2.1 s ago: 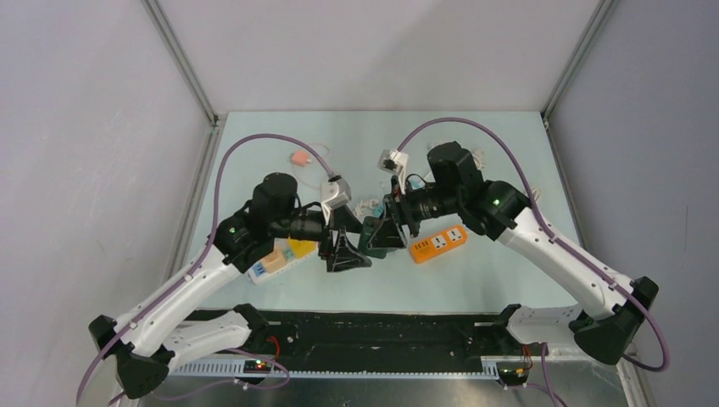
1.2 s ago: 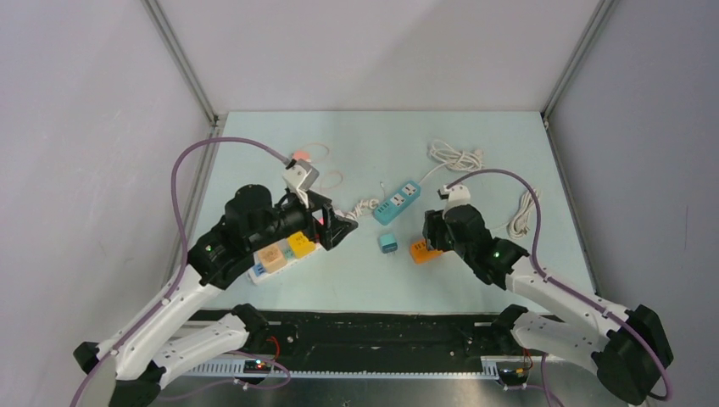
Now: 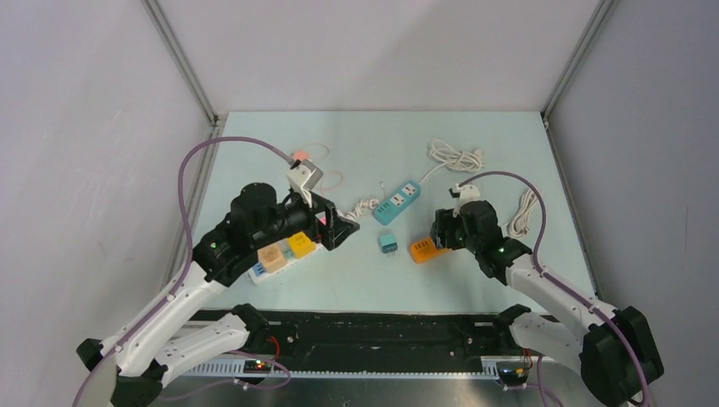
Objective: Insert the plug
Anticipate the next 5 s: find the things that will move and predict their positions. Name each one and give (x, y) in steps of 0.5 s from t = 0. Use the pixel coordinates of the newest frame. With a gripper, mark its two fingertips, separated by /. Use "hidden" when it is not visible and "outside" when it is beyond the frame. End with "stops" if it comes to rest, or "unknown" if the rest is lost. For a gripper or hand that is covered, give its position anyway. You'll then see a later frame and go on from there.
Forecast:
orange power strip: (438, 243) (435, 240) (425, 232) (417, 226) (412, 222) (405, 218) (402, 217) (402, 220) stops
robot's right gripper: (434, 232)/(453, 228) (431, 233)/(450, 229) (413, 222)/(433, 218) (409, 218)/(428, 214) (405, 215)/(424, 214) (396, 211)/(416, 211) (394, 209)/(413, 211) (394, 213)/(413, 215) (389, 225)/(420, 222) (391, 233)/(420, 228) (391, 214)/(415, 212)

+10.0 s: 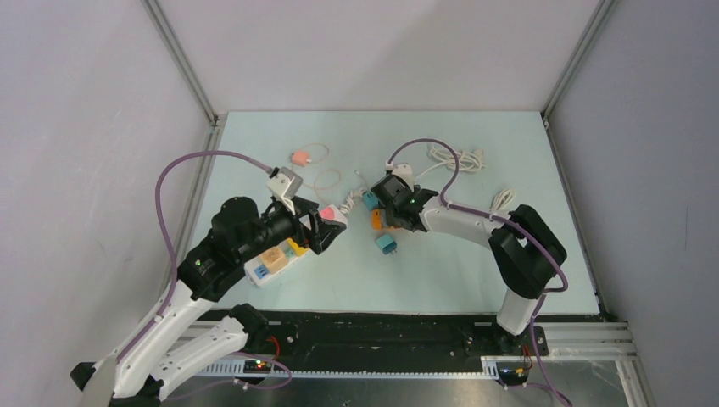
dark green cube adapter: hidden (400, 214) (400, 213) (407, 211) (413, 210) (418, 208) hidden (418, 207) (418, 207) (418, 207) hidden
orange power strip: (400, 220) (400, 220) (400, 219) (407, 218) (414, 216) (418, 215) hidden (418, 215) (418, 215) (418, 215) hidden
small teal plug: (386, 243) (386, 243) (386, 243) (386, 243) (386, 243) (386, 243) (386, 243) hidden hidden hidden (375, 225)
robot's right gripper: (391, 220)/(412, 217) (385, 212)/(417, 206) (391, 216)/(418, 211) (394, 216)/(413, 212) (410, 212)/(430, 210) (405, 201)/(437, 197) (390, 222)/(410, 215) (379, 264)/(399, 251) (381, 258)/(401, 245) (384, 253)/(394, 245) (374, 230)/(383, 217)

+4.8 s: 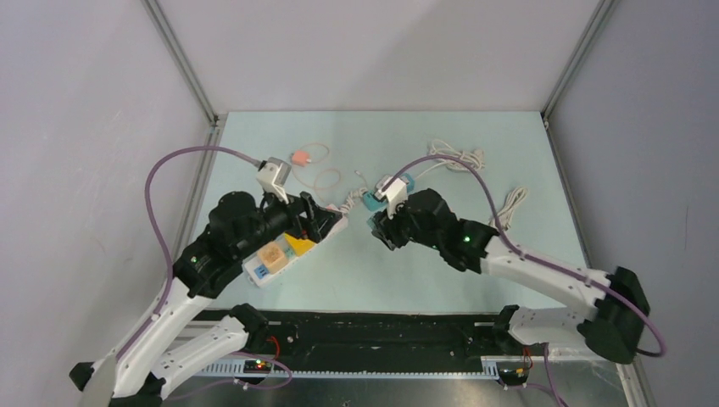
small teal plug: (376, 225) (374, 226) (372, 227) (375, 226) (375, 202) (385, 173) hidden hidden hidden hidden hidden
robot's left gripper: (314, 202)/(341, 213) (343, 211)/(363, 220) (362, 221)/(377, 230) (371, 223)/(374, 224) (367, 208)/(372, 211) (380, 164)/(384, 168) (392, 170)/(395, 174) (393, 179)/(397, 182) (394, 181)/(397, 185) (389, 183)/(393, 186) (393, 188)/(396, 192)
robot's right gripper: (374, 231)/(384, 220) (368, 238)/(376, 224) (366, 239)/(374, 224) (368, 234)/(377, 220) (375, 234)/(401, 206) (429, 218)/(461, 205) (442, 215)/(475, 208) stops

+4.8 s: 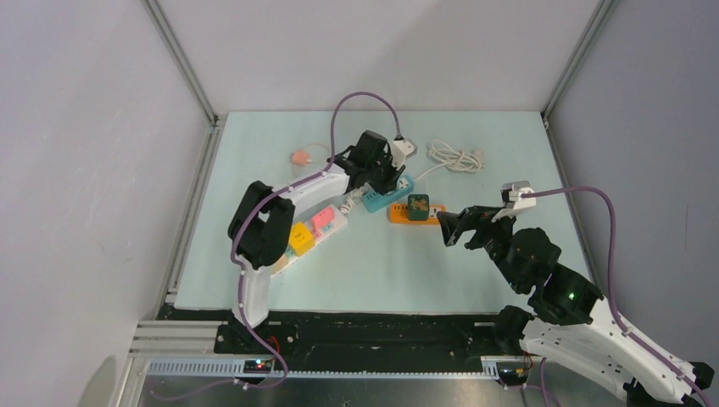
robot's left gripper: (392, 184)/(395, 188) (391, 189)/(395, 193) (387, 193)/(391, 197) (388, 193)/(392, 197) (374, 197)/(389, 214) (362, 187)/(382, 207) (336, 159)/(363, 170) (283, 155)/(309, 143) (298, 158)/(315, 139) (316, 168)/(328, 153) (319, 169)/(324, 156)
robot's right gripper: (439, 211)/(472, 206) (443, 213)/(476, 208) (443, 213)/(476, 209) (443, 214)/(476, 209) (443, 213)/(475, 209) (439, 214)/(471, 211) (446, 219)/(478, 218) (446, 217)/(479, 221) (448, 215)/(480, 220) (453, 215)/(484, 222) (458, 216)/(489, 224)

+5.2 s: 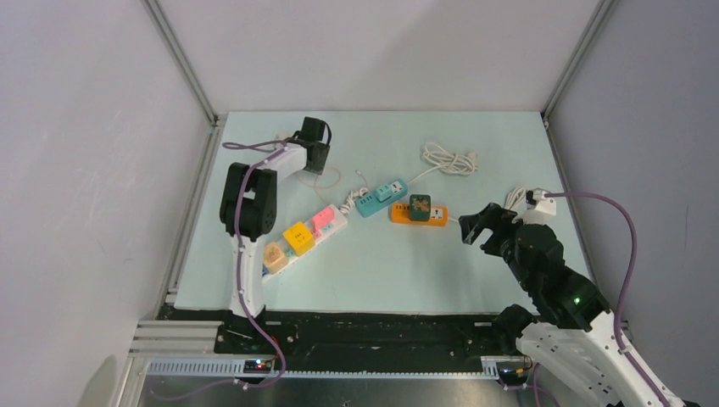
pink charger with cable: hidden hidden hidden hidden (304, 111) (333, 132) (349, 164) (351, 203) (346, 225) (345, 229) (343, 224)
robot's left gripper: (321, 167)/(324, 154) (323, 162)/(322, 157) (320, 159)/(320, 159) (309, 144)/(309, 144) (302, 122)/(302, 122) (325, 139)/(325, 139) (330, 168)/(330, 168) (329, 212)/(329, 212) (324, 224)/(324, 224) (318, 210)/(327, 242) (336, 214)/(341, 243)
robot's right gripper: (462, 217)/(492, 225) (466, 219)/(496, 227) (461, 220)/(490, 230) (432, 239)/(458, 244) (425, 239)/(450, 241) (417, 228)/(440, 222) (375, 208)/(389, 175) (355, 223)/(354, 184) (352, 228)/(351, 223) (351, 237)/(349, 229) (347, 230)/(346, 221)

